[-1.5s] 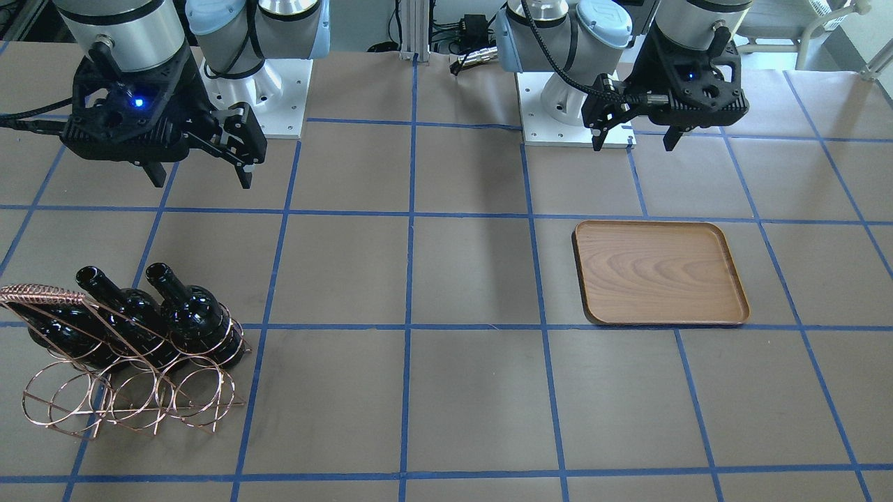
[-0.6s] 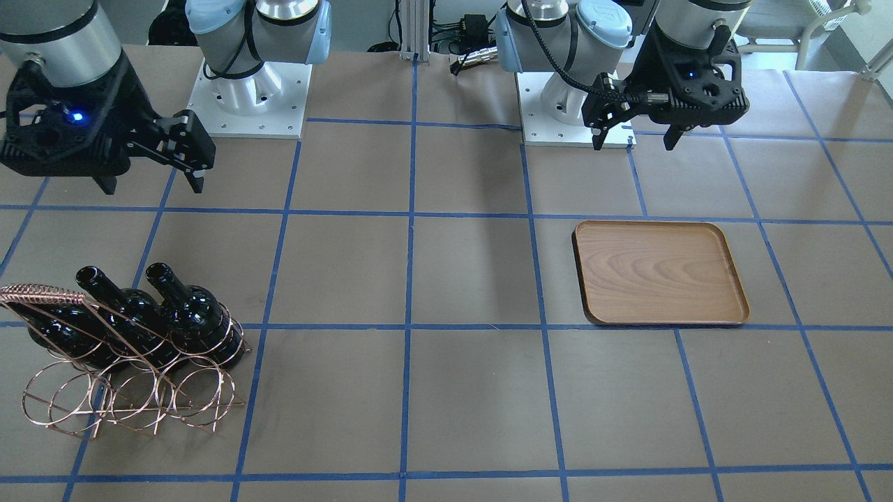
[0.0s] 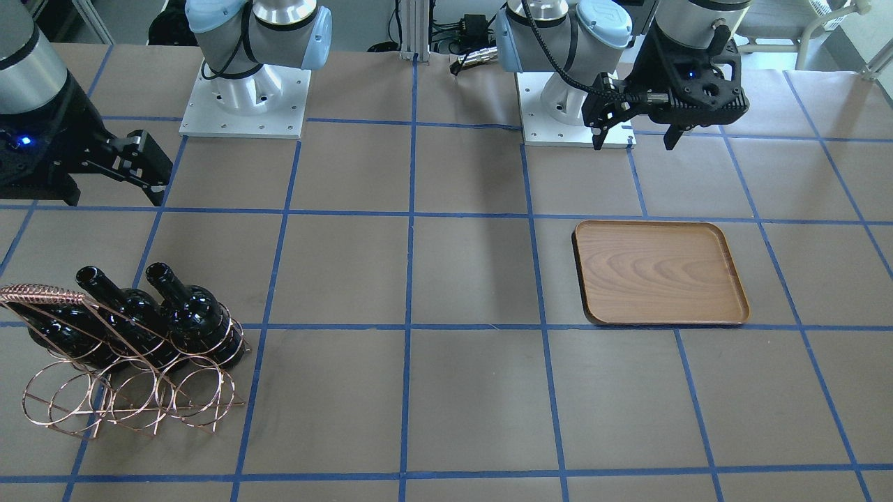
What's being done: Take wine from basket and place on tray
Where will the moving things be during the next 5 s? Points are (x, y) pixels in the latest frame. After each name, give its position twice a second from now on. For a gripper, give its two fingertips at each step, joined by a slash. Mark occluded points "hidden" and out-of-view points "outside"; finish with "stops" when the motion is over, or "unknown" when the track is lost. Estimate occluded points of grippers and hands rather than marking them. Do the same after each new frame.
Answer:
dark wine bottle: (131, 319) (131, 319) (131, 319) (131, 319) (131, 319) (131, 319) (131, 319) (131, 319) (113, 310) (170, 276) (234, 240)
robot's right gripper: (155, 198)/(75, 196) (148, 221)/(71, 220) (143, 248)/(67, 251) (131, 261)/(55, 266) (131, 276)/(59, 281) (135, 284)/(73, 289) (130, 284)/(79, 288) (118, 284)/(91, 286) (88, 272)/(60, 275) (76, 198)/(44, 199) (178, 133)/(149, 133)

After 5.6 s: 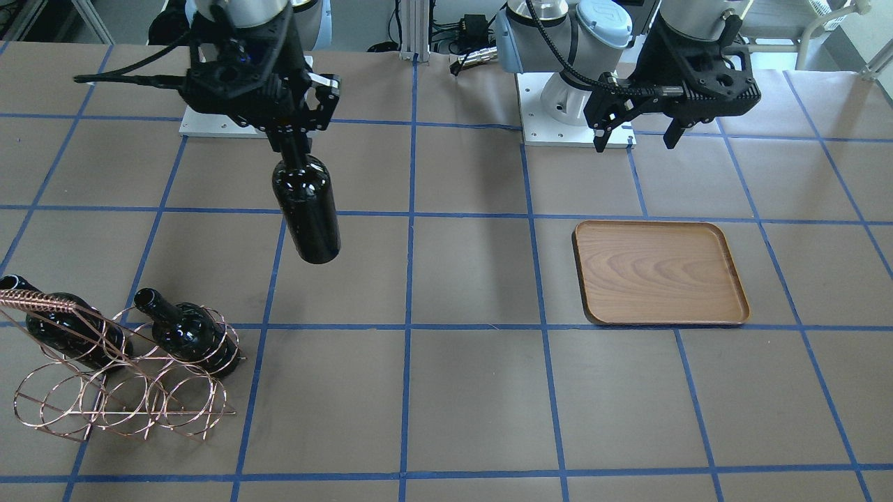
dark wine bottle: (306, 199) (367, 222) (416, 238) (439, 244) (443, 246) stops
robot's left gripper: (664, 145)/(600, 149) (665, 145)/(601, 149) (669, 144)/(605, 149) (689, 145)/(625, 152) (694, 145)/(631, 153) (694, 146)/(631, 154) (693, 147)/(630, 155) (693, 144)/(629, 148) (696, 151)/(630, 153) (676, 154)/(610, 156) (584, 168)/(517, 162)
robot's right gripper: (303, 147)/(277, 145) (381, 178)/(357, 175) (427, 194)/(404, 190) (457, 202)/(437, 198) (457, 206)/(437, 203) (456, 208)/(436, 205) (461, 209)/(429, 204) (472, 208)/(413, 202) (427, 203)/(359, 200) (351, 188)/(276, 189) (325, 169)/(247, 170)

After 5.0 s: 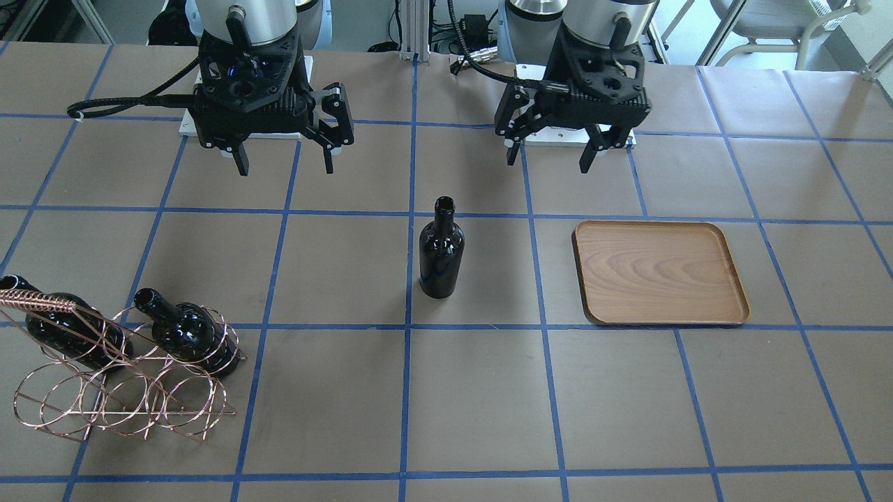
robot's left gripper: (582, 169)/(515, 163) (513, 199)/(450, 187) (487, 223)/(429, 211) (475, 235)/(425, 224) (468, 238)/(429, 230) (463, 237)/(433, 230) (454, 235)/(440, 231) (470, 236)/(424, 226) (466, 231)/(415, 219) (456, 230)/(422, 222) (455, 227)/(425, 220)
robot's right gripper: (325, 169)/(247, 170) (324, 169)/(247, 170) (322, 166)/(245, 167) (308, 165)/(230, 167) (245, 167)/(161, 169) (215, 171)/(129, 172) stops

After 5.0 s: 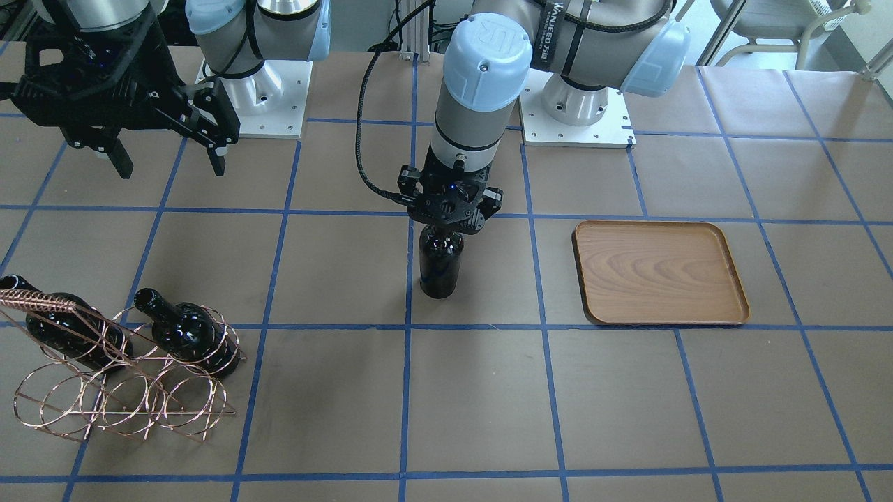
dark wine bottle: (441, 252) (438, 252) (453, 252) (506, 254) (586, 251) (667, 248) (690, 246) stops
robot's left gripper: (455, 227)/(425, 220) (455, 225)/(424, 218) (452, 223)/(432, 217) (520, 219)/(498, 215) (666, 226)/(643, 224) (728, 220)/(708, 218) (735, 220)/(716, 217) (734, 221)/(715, 219) (766, 210)/(711, 207) (779, 183)/(716, 189) (698, 179)/(631, 180)

